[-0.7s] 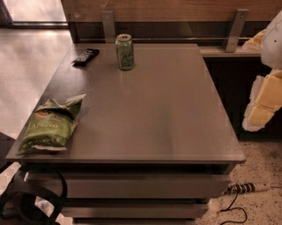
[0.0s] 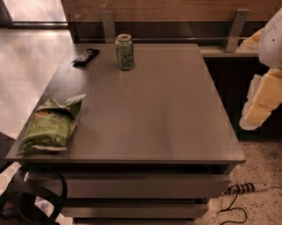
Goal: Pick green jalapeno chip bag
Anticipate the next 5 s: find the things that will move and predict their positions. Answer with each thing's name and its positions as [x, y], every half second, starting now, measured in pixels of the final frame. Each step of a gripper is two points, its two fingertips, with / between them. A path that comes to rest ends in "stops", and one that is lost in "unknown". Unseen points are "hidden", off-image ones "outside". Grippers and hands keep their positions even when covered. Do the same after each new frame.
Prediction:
green jalapeno chip bag: [51, 126] [51, 126] [51, 126] [51, 126] [51, 126] [51, 126] [51, 126] [48, 127] [40, 131] [32, 134] [36, 128]
robot gripper with yellow fingers: [245, 127]/[241, 46] [205, 131]/[203, 58] [165, 136]/[165, 70] [129, 137]/[129, 75] [98, 131]/[98, 67] [91, 134]/[89, 71] [84, 137]/[81, 76] [75, 141]/[71, 84] [65, 144]/[61, 99] [58, 140]/[54, 114] [61, 122]/[58, 109]

